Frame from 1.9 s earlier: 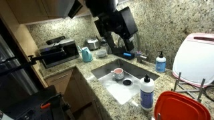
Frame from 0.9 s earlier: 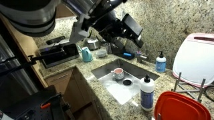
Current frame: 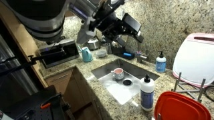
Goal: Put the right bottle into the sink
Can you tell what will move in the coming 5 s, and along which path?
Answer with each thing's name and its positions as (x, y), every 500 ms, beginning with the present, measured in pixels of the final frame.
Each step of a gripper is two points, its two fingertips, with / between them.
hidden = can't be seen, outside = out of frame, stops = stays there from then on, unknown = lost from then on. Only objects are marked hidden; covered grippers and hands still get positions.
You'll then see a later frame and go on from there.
gripper: (142, 40)/(125, 44) (137, 54)/(122, 56) (138, 76)/(121, 73) (144, 85)/(124, 79) (141, 85)/(122, 80) (136, 86)/(118, 81) (137, 96)/(119, 90) (137, 110)/(121, 101) (138, 110)/(124, 102) (142, 107)/(127, 99) (151, 95)/(137, 90)

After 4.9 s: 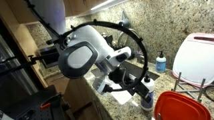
gripper: (149, 101)/(134, 95) (151, 87)/(137, 84) (152, 88)/(138, 85) (150, 75)/(137, 75) (148, 70)/(136, 71) (150, 68)/(139, 71) (151, 68)/(139, 71) (151, 65)/(140, 68) (152, 52)/(141, 56) (151, 37)/(140, 40) (152, 33)/(141, 36)

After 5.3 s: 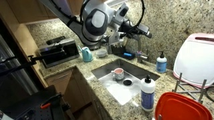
gripper: (151, 36)/(140, 39) (151, 53)/(139, 54) (151, 55)/(139, 57) (151, 56)/(139, 57) (157, 66)/(145, 65) (157, 75)/(144, 72) (156, 74)/(143, 70) (155, 76)/(142, 72) (153, 78)/(141, 74) (152, 78)/(140, 74) (155, 83)/(143, 78)

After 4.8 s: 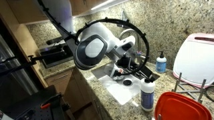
gripper: (153, 80)/(141, 76) (155, 86)/(142, 81) (153, 86)/(140, 81) (153, 78)/(141, 75) (154, 78)/(141, 75) (158, 85)/(145, 80) (159, 86)/(146, 80) (159, 86)/(146, 80) (159, 86)/(146, 80) (158, 86)/(145, 80) (155, 85)/(143, 80)

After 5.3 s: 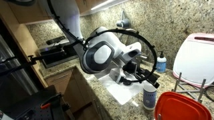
gripper: (158, 86)/(145, 81) (159, 87)/(146, 82) (159, 87)/(146, 82) (158, 88)/(145, 83) (159, 88)/(146, 83) (159, 88)/(146, 83) (158, 88)/(145, 83) (155, 89)/(142, 85) (150, 93)/(138, 88) (146, 89)/(135, 85) (144, 87)/(133, 83)

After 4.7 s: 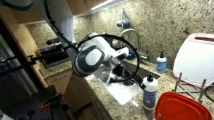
white bottle with purple label: (150, 93) (150, 93) (150, 93) (150, 93) (150, 93) (148, 93) (147, 94) (153, 94) stops
gripper: (144, 88)/(134, 84) (144, 87)/(134, 83) (144, 87)/(134, 83) (144, 87)/(134, 83) (149, 93)/(138, 88) (151, 90)/(140, 86) (136, 87)/(127, 86) (154, 84)/(142, 84) stops

